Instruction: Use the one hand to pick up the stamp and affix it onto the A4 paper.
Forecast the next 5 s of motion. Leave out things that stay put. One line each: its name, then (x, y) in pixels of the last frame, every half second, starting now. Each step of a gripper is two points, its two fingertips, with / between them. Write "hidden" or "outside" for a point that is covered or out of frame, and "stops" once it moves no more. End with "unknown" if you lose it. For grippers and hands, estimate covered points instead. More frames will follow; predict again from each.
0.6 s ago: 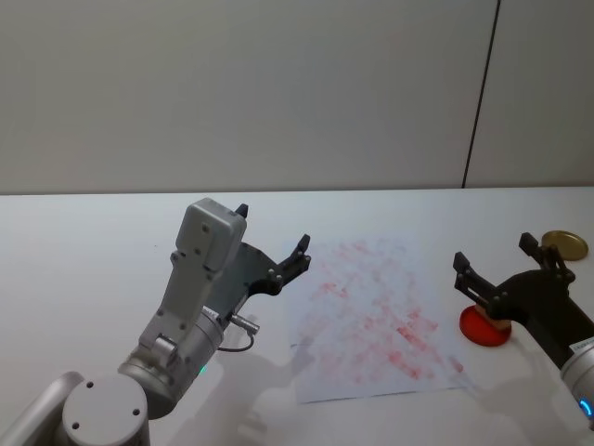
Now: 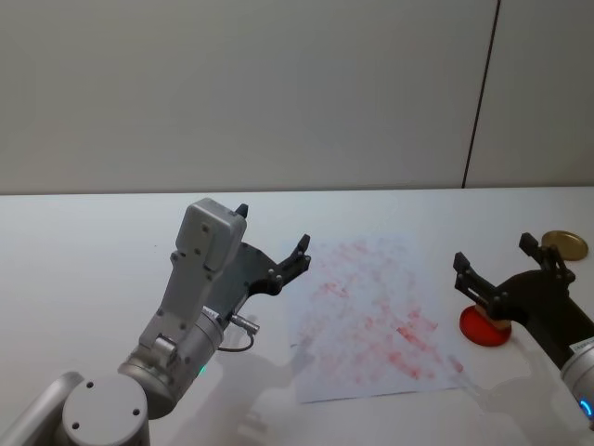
wooden stamp: (493, 310) (493, 310) (493, 310) (493, 310) (492, 309) (491, 307) (485, 295) (455, 289) (423, 314) (391, 338) (387, 350)
robot's right gripper: (449, 270)/(508, 251) (458, 283)/(514, 264) (472, 298)/(522, 279) (473, 312)/(519, 293) (470, 321)/(503, 306) (481, 314)/(493, 308) (479, 299)/(489, 294) (441, 294)/(451, 288) (401, 320)/(410, 313) (384, 346)/(392, 338) (380, 359)/(388, 351)

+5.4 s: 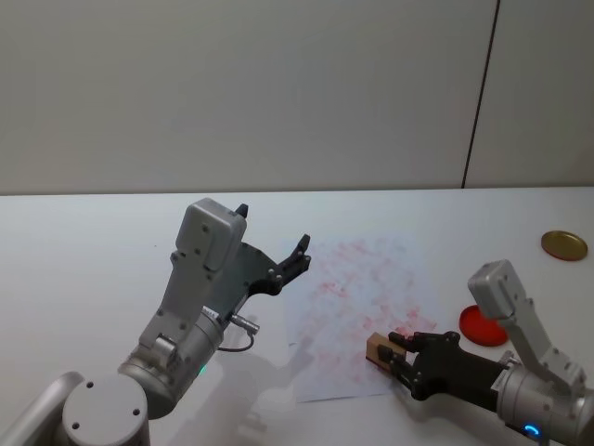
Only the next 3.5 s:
wooden stamp: (385, 353) (383, 353) (418, 318) (453, 282) (480, 295) (490, 308) stops
robot's right gripper: (379, 364)/(386, 355) (379, 364)/(386, 355) (403, 315)/(411, 307) (447, 292)/(457, 285) (471, 303)/(480, 297) (479, 316)/(488, 309) (471, 324)/(491, 311) (459, 311)/(499, 286)

